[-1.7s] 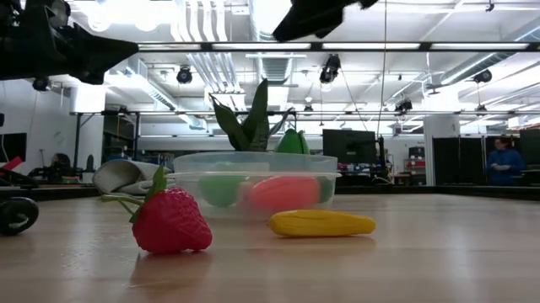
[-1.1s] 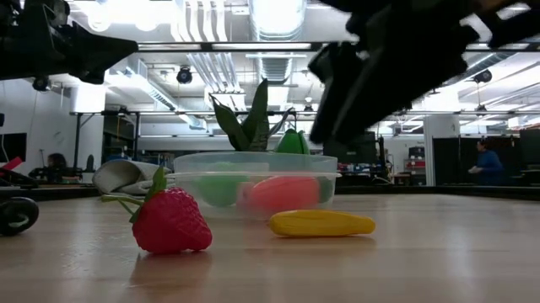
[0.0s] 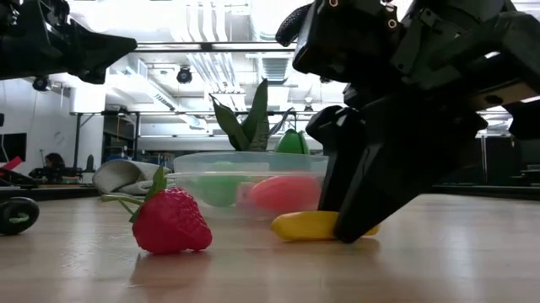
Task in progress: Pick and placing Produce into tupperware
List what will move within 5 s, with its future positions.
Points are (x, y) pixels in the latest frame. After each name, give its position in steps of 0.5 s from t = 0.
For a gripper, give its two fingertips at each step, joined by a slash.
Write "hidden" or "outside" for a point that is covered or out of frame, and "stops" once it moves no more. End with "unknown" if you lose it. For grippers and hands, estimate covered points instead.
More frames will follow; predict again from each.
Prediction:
yellow toy corn: (325, 226) (307, 190) (263, 74) (265, 115) (265, 143) (263, 165) (262, 187) stops
robot's right gripper: (337, 237)/(321, 229) (331, 219)/(331, 219) (270, 88)/(269, 88) (273, 133)/(273, 133) (272, 131)/(270, 131) (258, 75)/(253, 84) (211, 43)/(206, 57) (262, 15)/(261, 16) outside outside (434, 22)/(434, 22)

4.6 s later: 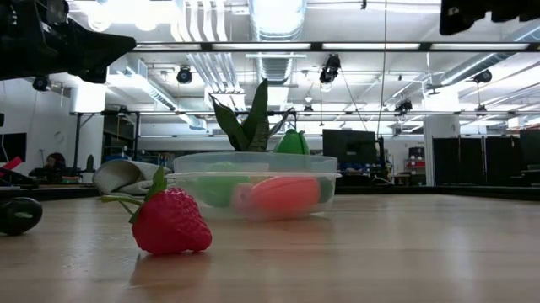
robot's left gripper: (134, 48)/(134, 48) (134, 48)/(134, 48) (134, 48)/(134, 48) (127, 11)/(124, 9) outside outside (194, 21)/(154, 7) (121, 108)/(46, 101) (66, 182)/outside (68, 196)/outside (62, 216)/outside
robot's right gripper: outside (430, 27)/(430, 27) (416, 63)/(416, 63) (413, 49)/(413, 49) (413, 49)/(413, 49) (414, 54)/(414, 54) (413, 56)/(413, 56) (407, 64)/(407, 64) stops

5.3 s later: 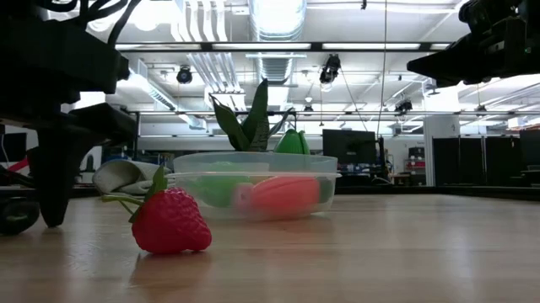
dark toy eggplant: (17, 215) (27, 215) (69, 175) (172, 134) (211, 146) (214, 174) (216, 190) stops
robot's left gripper: (52, 224)/outside (39, 227)/(8, 232) (68, 190)/(39, 192) (189, 136)/(176, 137) (218, 145)/(209, 146) (224, 143)/(209, 146) (227, 112)/(206, 109) (168, 62)/(122, 33) (165, 162)/(119, 148) (143, 192)/(97, 181) (139, 202)/(101, 188)

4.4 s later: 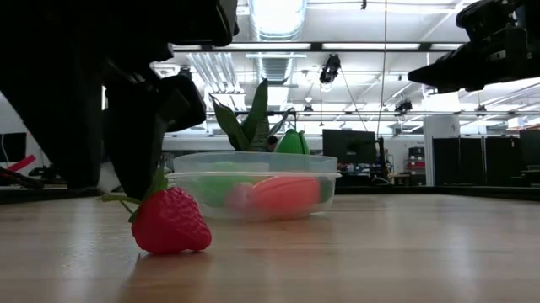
red toy strawberry: (168, 218) (168, 218) (168, 218) (168, 218) (167, 218) (172, 184) (218, 116) (275, 110) (272, 171) (271, 186) (271, 187)
pink toy fruit: (242, 198) (242, 198) (241, 198) (242, 198) (246, 198) (254, 198) (254, 198) (252, 198) (249, 199) stops
robot's left gripper: (140, 192)/(91, 181) (138, 200)/(99, 186) (142, 213)/(106, 203) (135, 244)/(97, 243) (139, 233)/(118, 230) (128, 216)/(128, 216) (181, 75)/(181, 75) (260, 120)/(260, 120) (257, 129)/(257, 128) (290, 63)/(289, 59) outside

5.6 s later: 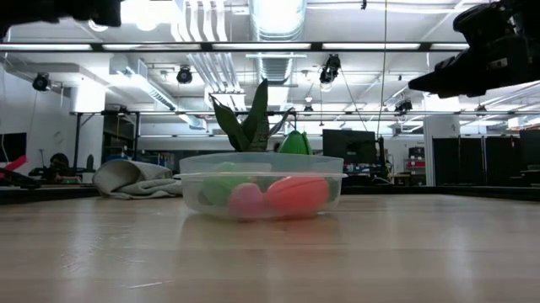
robot's left gripper: outside (114, 4)/(114, 4) (121, 50)/(121, 50) (123, 61)/(123, 61) (120, 58)/(120, 58) (119, 63)/(119, 63) (119, 62)/(119, 62) (120, 65)/(120, 65) stops
robot's right gripper: (408, 86)/(408, 86) (404, 82)/(404, 82) (403, 72)/(403, 72) (418, 51)/(418, 51) (436, 53)/(436, 53) (439, 64)/(439, 64) stops

